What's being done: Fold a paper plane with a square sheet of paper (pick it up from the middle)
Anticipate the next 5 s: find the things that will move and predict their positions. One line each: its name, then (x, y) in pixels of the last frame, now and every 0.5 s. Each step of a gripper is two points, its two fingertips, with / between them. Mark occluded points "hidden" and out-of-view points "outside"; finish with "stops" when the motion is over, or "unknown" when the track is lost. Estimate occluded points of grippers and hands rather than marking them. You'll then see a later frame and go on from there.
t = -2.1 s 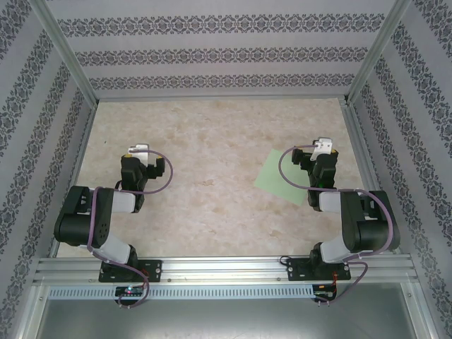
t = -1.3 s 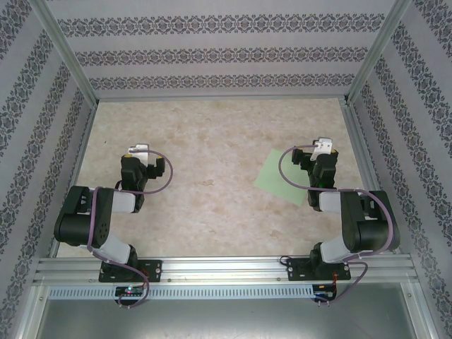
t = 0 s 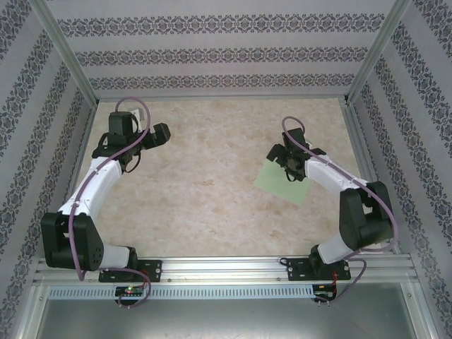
light green square paper: (285, 176) (281, 176) (250, 178) (235, 191) (235, 191) (235, 191) (235, 190) (227, 187) (211, 182) (215, 184) (219, 186)
robot's left gripper: (144, 139)/(166, 131) (148, 143)/(169, 135) (150, 144)/(171, 136) (145, 145)/(166, 136) (143, 144)/(165, 134) (144, 144)/(165, 135) (144, 145)/(166, 136) (144, 145)/(166, 136) (152, 153)/(172, 143) (165, 160)/(183, 149) (177, 170)/(192, 161)
robot's right gripper: (274, 157)/(293, 170) (267, 160)/(287, 172) (225, 172)/(247, 174) (214, 181)/(238, 178) (220, 187)/(243, 183) (221, 190)/(243, 186) (223, 190)/(243, 187) (223, 189)/(233, 188) (203, 179)/(207, 180) (216, 182)/(224, 185) (222, 181)/(233, 183)

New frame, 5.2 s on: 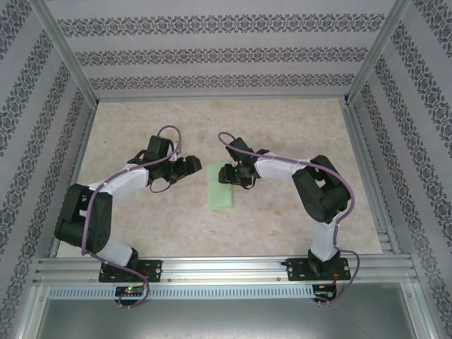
robot's left gripper: (186, 176)/(200, 168) (193, 180)/(202, 175) (193, 181)/(200, 177) (195, 183)/(201, 179) (197, 182)/(202, 179) (197, 182)/(202, 179) (199, 183)/(203, 180) (204, 184)/(206, 182) (208, 186)/(209, 185) stops

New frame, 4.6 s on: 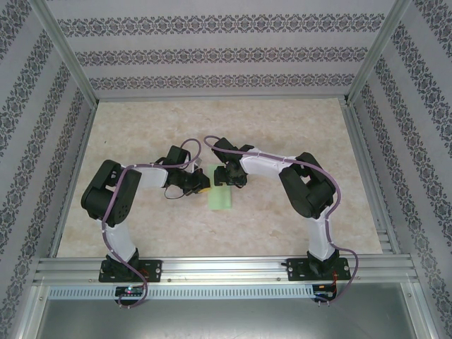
robot's right gripper: (220, 186)/(234, 186) (220, 186)/(234, 186) (219, 182)/(233, 183) (220, 174)/(224, 174) (217, 186)/(217, 186) (220, 188)/(220, 188) (224, 188)/(224, 188) (232, 182)/(232, 182) (216, 183)/(216, 183) (225, 181)/(225, 181) (232, 168)/(232, 168)

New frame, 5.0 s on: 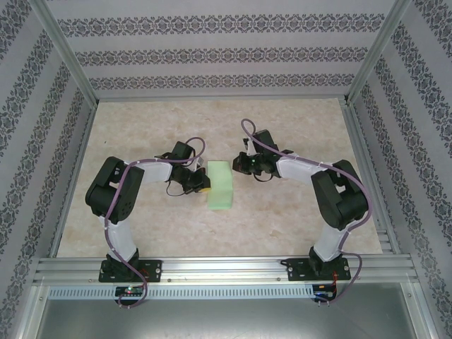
robot's right gripper: (233, 168)/(233, 168) (218, 179)/(219, 179) (229, 168)/(229, 168) (227, 162)/(227, 162) (223, 168)/(223, 168) (233, 160)/(233, 160) (220, 185)/(220, 185) (220, 194)/(221, 194) (229, 203)/(229, 203) (220, 197)/(220, 197) (228, 207)/(228, 207)

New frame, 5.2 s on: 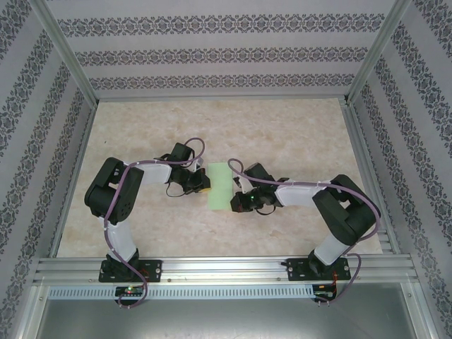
light green square paper: (220, 186) (220, 186) (220, 186) (217, 181) (214, 177) (213, 175) (222, 179) stops
robot's left gripper: (209, 191)/(209, 191) (209, 191)/(209, 191) (209, 191)/(209, 191) (201, 177)/(205, 175) (191, 179)/(195, 177) (200, 180)/(202, 179) (208, 190)/(210, 189) (222, 194)/(223, 194) stops
robot's right gripper: (231, 209)/(231, 209) (217, 190)/(217, 190) (228, 202)/(228, 202) (218, 199)/(218, 199) (208, 180)/(208, 180) (216, 168)/(216, 168) (230, 177)/(230, 177) (230, 180)/(230, 180) (228, 185)/(228, 185) stops

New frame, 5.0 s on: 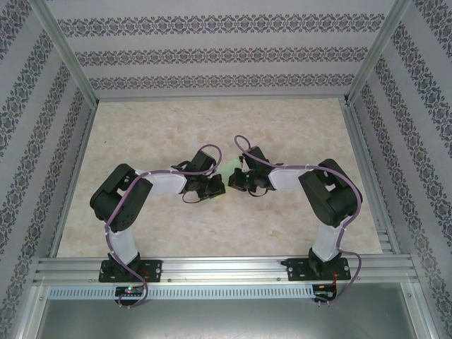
robot's left gripper: (223, 193)/(223, 193) (222, 194)/(222, 194) (222, 194)/(222, 194) (222, 194)/(222, 194) (222, 194)/(222, 194) (222, 194)/(222, 194) (225, 192)/(225, 192) (228, 192)/(228, 191) (224, 194)/(224, 194) (214, 198)/(214, 198) (207, 202)/(208, 202)
robot's right gripper: (229, 185)/(229, 185) (240, 178)/(240, 178) (234, 173)/(234, 173) (231, 181)/(231, 181) (251, 167)/(251, 167) (231, 181)/(231, 181) stops

